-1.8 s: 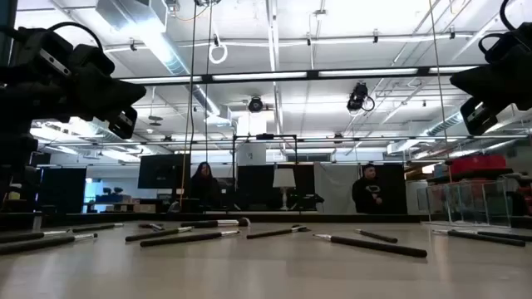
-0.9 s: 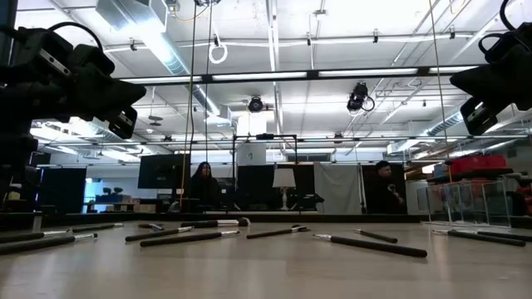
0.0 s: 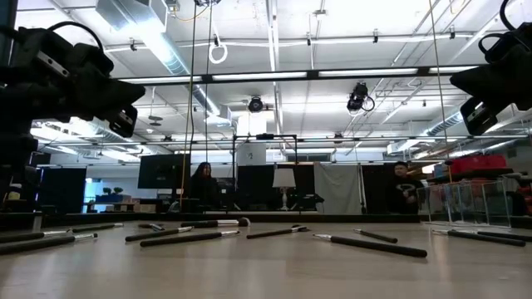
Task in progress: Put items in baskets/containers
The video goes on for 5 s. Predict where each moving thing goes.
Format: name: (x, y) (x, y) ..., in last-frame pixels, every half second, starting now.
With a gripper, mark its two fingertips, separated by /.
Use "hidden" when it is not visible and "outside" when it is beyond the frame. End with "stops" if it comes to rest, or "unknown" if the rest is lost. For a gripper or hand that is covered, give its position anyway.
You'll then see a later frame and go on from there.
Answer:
large fluffy makeup brush: (215, 223) (215, 223) (215, 223) (215, 223) (215, 223) (212, 223) (224, 202) (234, 179) (244, 156) (252, 141) (257, 135)
left gripper: (145, 90)/(143, 92) (169, 124)/(166, 127) (193, 150)/(189, 153) (212, 179)/(202, 180) (219, 218)/(199, 216) (214, 224)/(206, 223) (228, 202)/(221, 203) (241, 178)/(235, 180) (254, 154)/(250, 157) (264, 136)/(261, 140) (269, 127)/(266, 131)
right gripper: (451, 79)/(452, 82) (451, 79)/(452, 82) (451, 79)/(452, 82) (451, 79)/(452, 82) (451, 79)/(452, 82) (451, 79)/(452, 82) (451, 79)/(452, 82) (434, 75)/(436, 79) (417, 72)/(419, 75) (382, 76)/(386, 82) (321, 93)/(327, 105)

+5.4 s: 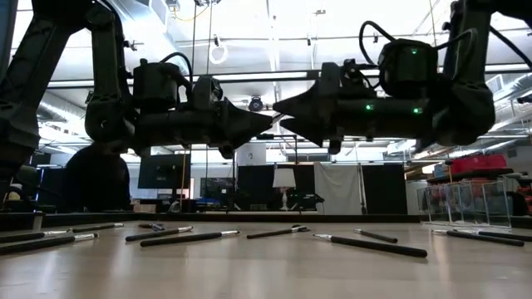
large fluffy makeup brush: (260, 131) (268, 130) (312, 131) (396, 138) (425, 156) (434, 176) (438, 185) (438, 190) (431, 194) stops
left gripper: (273, 120)/(270, 125) (273, 121)/(270, 127) (274, 130)/(270, 141) (274, 135)/(269, 148) stops
right gripper: (273, 106)/(280, 123) (275, 107)/(283, 116) (310, 114)/(316, 119) (388, 129)/(395, 130) (416, 144)/(423, 144) (426, 163)/(433, 162) (429, 172)/(436, 171) (429, 174)/(441, 173) (422, 169)/(441, 169) (413, 148)/(434, 150) (404, 122)/(425, 129)

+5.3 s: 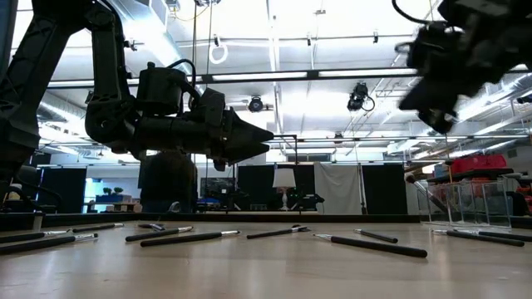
slim pointed makeup brush: (500, 236) (500, 236) (500, 236) (500, 236) (502, 235) (478, 194) (434, 127) (410, 69) (376, 60) (368, 59) (369, 73)
left gripper: (274, 135)/(269, 148) (274, 136)/(269, 148) (274, 136)/(269, 149) (274, 136)/(269, 149) (274, 136)/(269, 149) (283, 134)/(278, 146) (298, 130)/(294, 143) (324, 111)/(321, 127) (361, 63)/(364, 83) (370, 58)/(374, 69) (373, 75)/(373, 78)
right gripper: (399, 107)/(420, 115) (428, 152)/(443, 157) (456, 198)/(467, 199) (465, 223)/(474, 221) (469, 231)/(476, 229) (445, 189)/(449, 189) (402, 119)/(406, 121) (386, 48)/(387, 53) (354, 33)/(355, 39) (345, 30)/(346, 38) (352, 48)/(351, 58)

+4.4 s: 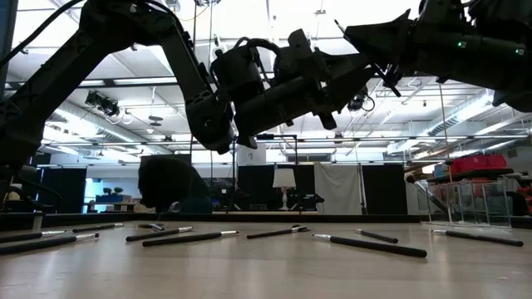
slim pointed makeup brush: (367, 58) (369, 61) (368, 117) (373, 140) (374, 140) (395, 127) (427, 126) (454, 153) (480, 181) (481, 187) (482, 194)
left gripper: (370, 57)/(374, 71) (372, 61)/(373, 65) (375, 128)/(374, 131) (380, 152)/(378, 155) (382, 150)/(379, 153) (381, 151)/(376, 159) (381, 152)/(373, 166) (382, 152)/(374, 166) (382, 152)/(375, 165) (376, 153)/(368, 166) (370, 154)/(361, 167)
right gripper: (345, 29)/(346, 36) (346, 36)/(345, 45) (375, 97)/(375, 109) (374, 128)/(376, 139) (365, 129)/(367, 135) (385, 114)/(388, 119) (418, 111)/(422, 114) (444, 137)/(448, 139) (469, 163)/(475, 164) (455, 135)/(463, 136) (441, 107)/(451, 108)

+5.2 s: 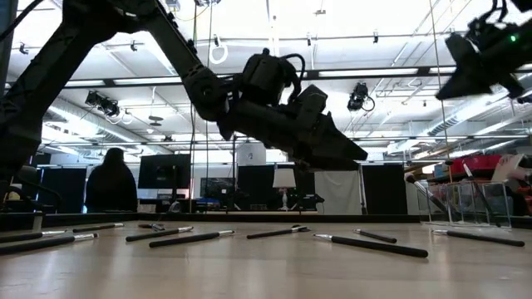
black eyebrow comb brush: (278, 233) (278, 233) (278, 233) (278, 233) (278, 232) (278, 231) (273, 230) (273, 230) (271, 230) (274, 216) (292, 154)
black brush with silver ferrule: (192, 239) (192, 239) (192, 239) (192, 239) (193, 239) (199, 239) (208, 239) (214, 238) stops
left gripper: (367, 154)/(358, 167) (291, 163)/(279, 167) (247, 183)/(233, 184) (270, 213)/(247, 209) (287, 228)/(263, 224) (287, 227)/(266, 223) (283, 221)/(262, 219) (283, 230)/(265, 226) (282, 230)/(272, 228) (284, 214)/(279, 214) (305, 147)/(301, 150)
right gripper: (436, 96)/(446, 97) (388, 102)/(396, 105) (341, 144)/(349, 146) (334, 175)/(340, 182) (335, 174)/(340, 181) (338, 179)/(343, 186) (340, 183)/(345, 190) (341, 184)/(346, 191) (340, 182)/(345, 190) (341, 184)/(346, 192) (337, 166)/(342, 176)

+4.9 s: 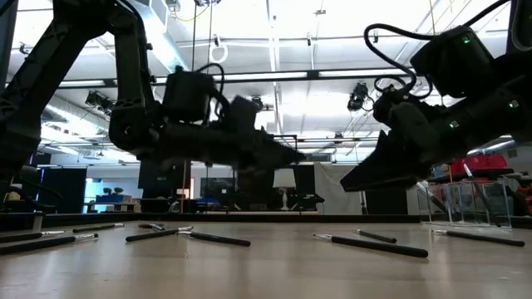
black eyebrow comb brush: (291, 162) (298, 121) (299, 114) (307, 122) (355, 114) (411, 124) (435, 154) (447, 175) (446, 187) (441, 197) (441, 197)
left gripper: (305, 155)/(301, 158) (304, 116)/(302, 119) (306, 105)/(304, 108) (306, 103)/(304, 108) (308, 120)/(306, 130) (308, 126)/(307, 137) (308, 126)/(307, 137) (308, 126)/(307, 137) (308, 126)/(307, 137) (308, 126)/(307, 137) (303, 128)/(300, 139)
right gripper: (340, 182)/(346, 191) (323, 104)/(327, 116) (309, 87)/(313, 97) (307, 95)/(311, 101) (350, 95)/(354, 98) (404, 114)/(409, 115) (425, 145)/(431, 145) (437, 161)/(443, 161) (421, 146)/(431, 148) (399, 124)/(413, 128) (349, 115)/(355, 123)

